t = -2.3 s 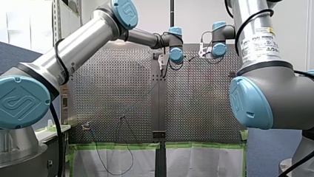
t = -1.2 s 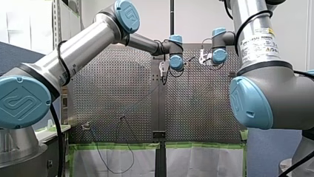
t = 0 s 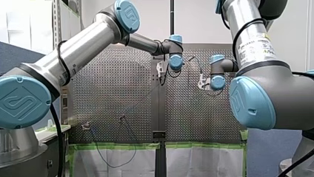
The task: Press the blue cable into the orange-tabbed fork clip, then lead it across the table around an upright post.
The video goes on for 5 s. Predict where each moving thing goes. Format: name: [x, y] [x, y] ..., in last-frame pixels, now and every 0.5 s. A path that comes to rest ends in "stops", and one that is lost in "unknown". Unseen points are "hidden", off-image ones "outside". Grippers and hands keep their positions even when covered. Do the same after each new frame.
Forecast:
blue cable: [134, 107] [138, 106] [142, 105] [147, 102] [150, 98] [153, 93] [155, 89] stops
robot's right gripper: [215, 85] [218, 94] [224, 105] [227, 115] [234, 125] [235, 135] [236, 137] stops

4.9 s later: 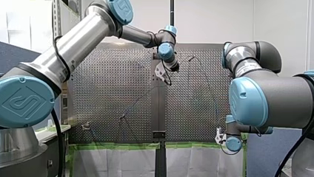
robot's left gripper: [175, 68] [179, 75] [178, 71] [180, 65] [184, 57] [171, 51] [157, 42] [153, 33] [155, 38] [154, 48] [158, 51]

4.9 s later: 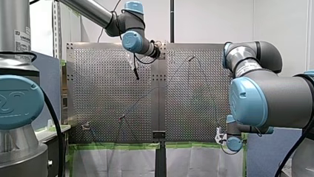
robot's left gripper: [157, 52] [166, 52] [171, 58] [173, 50] [179, 48] [183, 56] [185, 42] [183, 30] [179, 31] [185, 37] [185, 43]

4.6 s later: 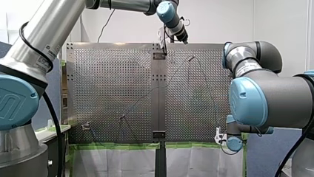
robot's left gripper: [185, 39] [185, 43] [183, 43] [177, 44] [178, 42] [186, 46] [186, 49] [186, 49] stops

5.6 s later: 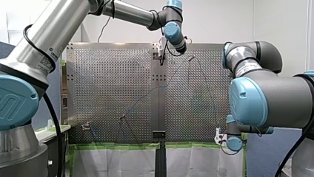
robot's left gripper: [183, 49] [183, 49] [182, 45] [176, 35] [170, 25] [167, 26] [166, 36] [164, 45] [161, 58] [152, 74] [139, 94]

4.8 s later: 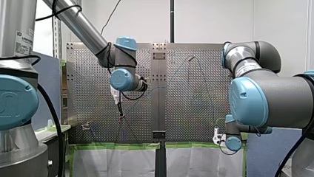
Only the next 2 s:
robot's left gripper: [143, 85] [134, 103] stops

